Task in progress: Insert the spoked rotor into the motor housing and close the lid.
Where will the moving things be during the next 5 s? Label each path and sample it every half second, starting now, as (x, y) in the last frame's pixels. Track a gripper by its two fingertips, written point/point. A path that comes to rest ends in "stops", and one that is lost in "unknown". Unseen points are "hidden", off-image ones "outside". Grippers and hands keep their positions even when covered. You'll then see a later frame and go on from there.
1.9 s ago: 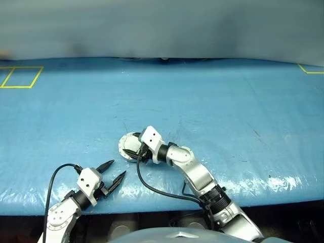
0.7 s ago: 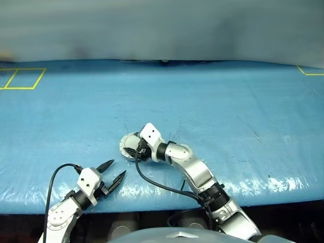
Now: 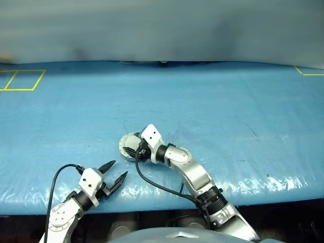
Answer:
round silver motor housing with lid: (132, 147) (132, 147) (132, 147) (131, 147) (131, 148) (133, 148) (134, 148) (137, 147) stops
left gripper: (115, 160)/(128, 171) (115, 161)/(128, 171) (115, 161)/(128, 172) (116, 161)/(128, 172) (116, 161)/(128, 172) (116, 163)/(128, 174) (115, 163)/(127, 174) (116, 160)/(128, 171) (113, 153)/(126, 161) (114, 144)/(124, 150) (120, 141)/(125, 144)
right gripper: (123, 147)/(134, 134) (122, 147)/(133, 134) (122, 147)/(133, 134) (121, 148)/(132, 134) (121, 148)/(132, 135) (123, 149)/(134, 136) (125, 149)/(135, 136) (127, 148)/(137, 134) (129, 147)/(139, 133) stops

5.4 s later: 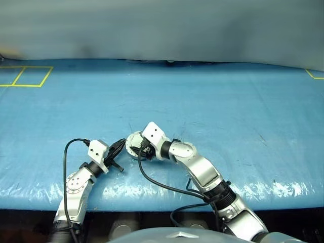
round silver motor housing with lid: (139, 146) (139, 146) (139, 146) (140, 146) (140, 146) (140, 146) (139, 147) (137, 146) (142, 139) (142, 120) (132, 111)
left gripper: (125, 138)/(127, 140) (127, 138)/(129, 139) (129, 137)/(131, 139) (129, 138)/(131, 140) (130, 138)/(132, 139) (130, 137)/(132, 139) (129, 138)/(131, 139) (128, 138)/(130, 139) (123, 133)/(126, 133) (124, 125)/(126, 128) (133, 121)/(133, 127)
right gripper: (130, 147)/(140, 133) (129, 147)/(140, 133) (129, 147)/(140, 133) (129, 147)/(140, 133) (133, 148)/(145, 132) (149, 145)/(153, 145) (144, 145)/(148, 149) (144, 145)/(148, 150) (152, 137)/(155, 143) (154, 119)/(156, 127) (142, 116)/(144, 123)

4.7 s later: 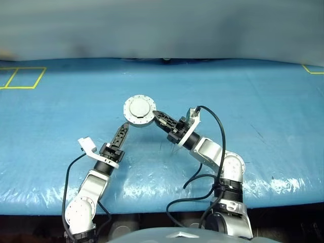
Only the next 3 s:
round silver motor housing with lid: (140, 110) (128, 113) (124, 118) (119, 122) (105, 123) (96, 118) (94, 121)
left gripper: (127, 123)/(128, 128) (134, 119)/(133, 125) (125, 112)/(125, 121) (122, 113)/(122, 120) (107, 114)/(109, 120) (88, 112)/(91, 119) (49, 125)/(51, 134)
right gripper: (152, 111)/(154, 119) (138, 119)/(140, 126) (135, 124)/(137, 130) (135, 125)/(138, 131) (143, 120)/(147, 126) (146, 120)/(149, 126) (147, 121)/(150, 127)

